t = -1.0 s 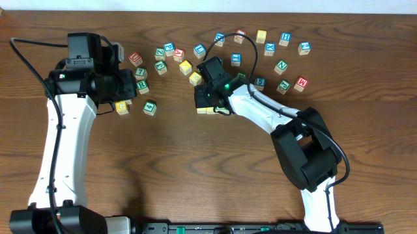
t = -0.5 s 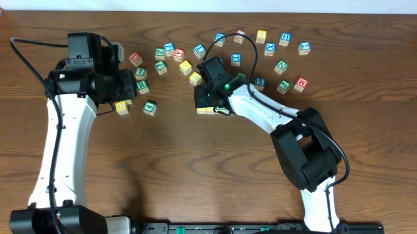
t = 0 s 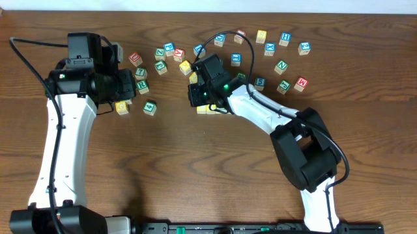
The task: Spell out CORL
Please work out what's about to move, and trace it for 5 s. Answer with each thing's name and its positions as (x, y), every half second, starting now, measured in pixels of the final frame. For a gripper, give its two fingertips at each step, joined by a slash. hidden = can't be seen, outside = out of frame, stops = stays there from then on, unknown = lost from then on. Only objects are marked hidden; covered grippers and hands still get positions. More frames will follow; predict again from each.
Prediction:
robot's left gripper: (127, 87)/(128, 87) (127, 87)/(128, 86) (127, 87)/(128, 86) (127, 87)/(128, 86) (126, 84)/(128, 84) (113, 81)/(132, 78) (97, 85)/(131, 81) stops
robot's right gripper: (190, 96)/(192, 96) (190, 104)/(192, 104) (193, 104)/(194, 104) (191, 91)/(193, 91) (229, 79)/(232, 80) (268, 68)/(281, 69) (289, 79)/(326, 82) (298, 83)/(341, 86) (299, 69)/(342, 71) (306, 87)/(347, 82) (293, 130)/(330, 122)

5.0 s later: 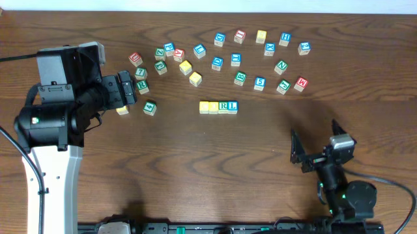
robot's left gripper: (96, 86)/(131, 81) (96, 86)/(131, 81) (96, 86)/(131, 81) (96, 86)/(131, 81) (80, 82)/(119, 79) (83, 125)/(119, 119) (92, 137)/(125, 131) stops
robot's right gripper: (293, 130)/(330, 122) (288, 137)/(323, 129) stops

